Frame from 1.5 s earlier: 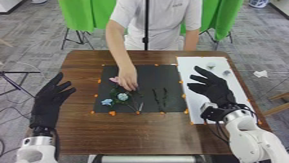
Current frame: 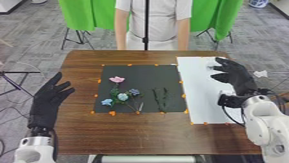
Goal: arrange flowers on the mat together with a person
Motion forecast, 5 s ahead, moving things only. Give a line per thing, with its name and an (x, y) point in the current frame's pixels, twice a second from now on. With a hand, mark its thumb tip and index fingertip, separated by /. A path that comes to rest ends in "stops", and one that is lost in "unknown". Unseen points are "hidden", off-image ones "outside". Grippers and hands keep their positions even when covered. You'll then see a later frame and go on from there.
left black-gloved robot hand: (61, 72)/(70, 83) (62, 72)/(71, 82) (63, 69)/(72, 79) (65, 68)/(74, 78) (66, 67)/(75, 77) (66, 68)/(75, 78) stops
right black-gloved robot hand: (216, 59)/(213, 67) (228, 61)/(226, 67) (228, 64)/(224, 68) (226, 68)/(221, 72) (226, 72)/(221, 77) (225, 70)/(220, 75) (207, 66)/(202, 69) (173, 66)/(170, 70) (161, 77)/(158, 81) (159, 82)/(155, 86) (157, 79)/(153, 83)

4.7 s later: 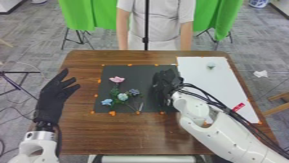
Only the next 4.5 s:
pale mint flower head: (211, 66) (211, 66) (211, 66) (206, 69) (195, 77) (185, 86) (176, 92) (170, 95) stops
right black-gloved robot hand: (158, 84)/(154, 87) (157, 76)/(153, 80) (156, 67)/(152, 73) (161, 62)/(157, 69) (177, 63)/(172, 71) (192, 64)/(187, 72) (201, 65)/(196, 74) stops
person's bare hand: outside outside outside outside outside outside (183, 81)/(180, 88) (188, 65)/(185, 72) (151, 56)/(147, 62) (129, 51)/(125, 55)

